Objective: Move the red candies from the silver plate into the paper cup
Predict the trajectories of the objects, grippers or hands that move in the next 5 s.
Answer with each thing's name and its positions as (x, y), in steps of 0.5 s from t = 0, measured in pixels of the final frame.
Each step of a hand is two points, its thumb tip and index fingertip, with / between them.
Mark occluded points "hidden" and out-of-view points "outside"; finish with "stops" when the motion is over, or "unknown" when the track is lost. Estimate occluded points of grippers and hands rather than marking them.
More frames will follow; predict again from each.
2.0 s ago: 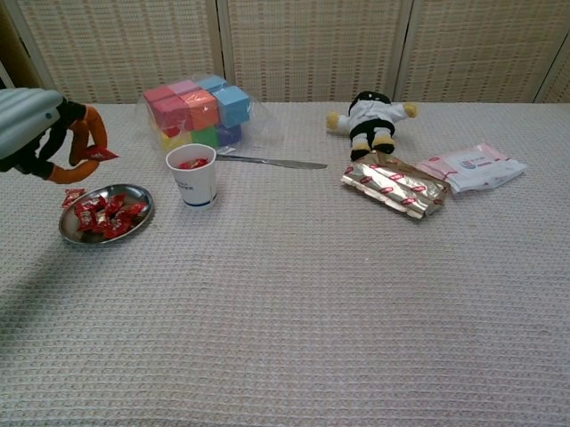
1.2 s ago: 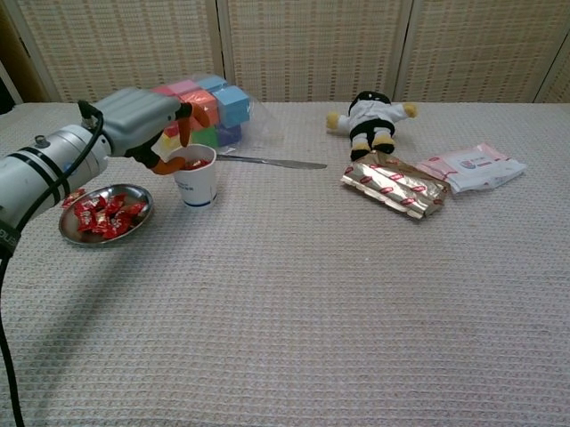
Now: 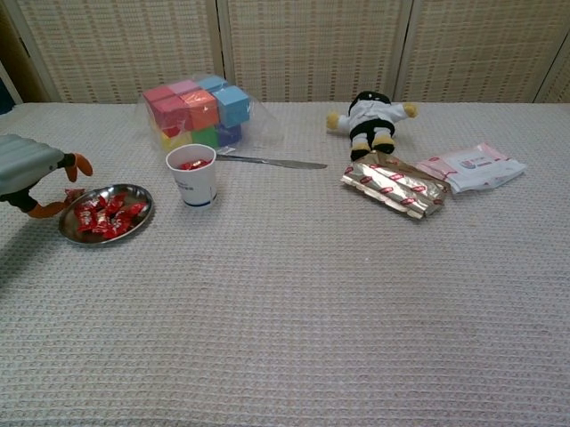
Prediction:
red wrapped candy: (72, 197) (72, 197) (71, 198) (65, 193) (56, 183) (128, 146) (183, 156) (183, 164) stops
robot hand: (65, 206)/(91, 174) (53, 202)/(78, 176) (63, 209)/(80, 191) (63, 202)/(73, 189) (56, 189)/(62, 177) (128, 153)/(134, 139) (178, 155)/(196, 133) (159, 158)/(183, 124) (111, 205)/(140, 165) (97, 230)/(124, 201) (99, 230)/(123, 209)

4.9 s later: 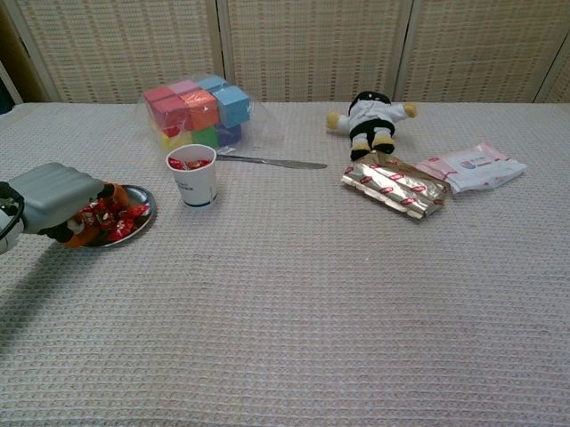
red wrapped candy: (113, 207) (105, 214) (101, 213) (101, 211) (104, 165) (183, 141) (203, 132) (199, 145) stops
red wrapped candy: (106, 221) (103, 229) (106, 234) (106, 234) (106, 234) (106, 234) (106, 234) (106, 234) (106, 234) (106, 232) (105, 229)
robot hand: (99, 230)/(126, 206) (100, 232)/(112, 217) (99, 225)/(107, 216) (101, 223)/(107, 213) (108, 173)/(112, 162) (185, 149)/(191, 140) (188, 148)/(210, 127) (172, 156)/(195, 134) (132, 205)/(162, 167) (116, 231)/(149, 189) (116, 233)/(144, 205)

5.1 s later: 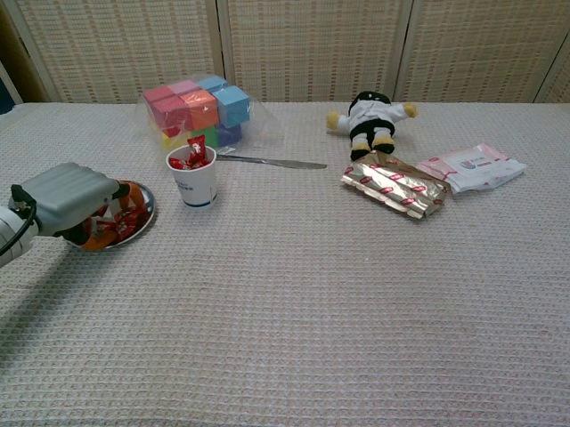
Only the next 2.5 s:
red wrapped candy: (128, 216) (112, 225) (107, 207) (131, 161) (177, 144) (191, 158)
red wrapped candy: (104, 229) (98, 231) (92, 235) stops
robot hand: (116, 233)/(142, 210) (114, 235)/(123, 221) (114, 213)/(118, 202) (142, 167)/(143, 155) (182, 144)/(191, 130) (190, 153)/(208, 134)

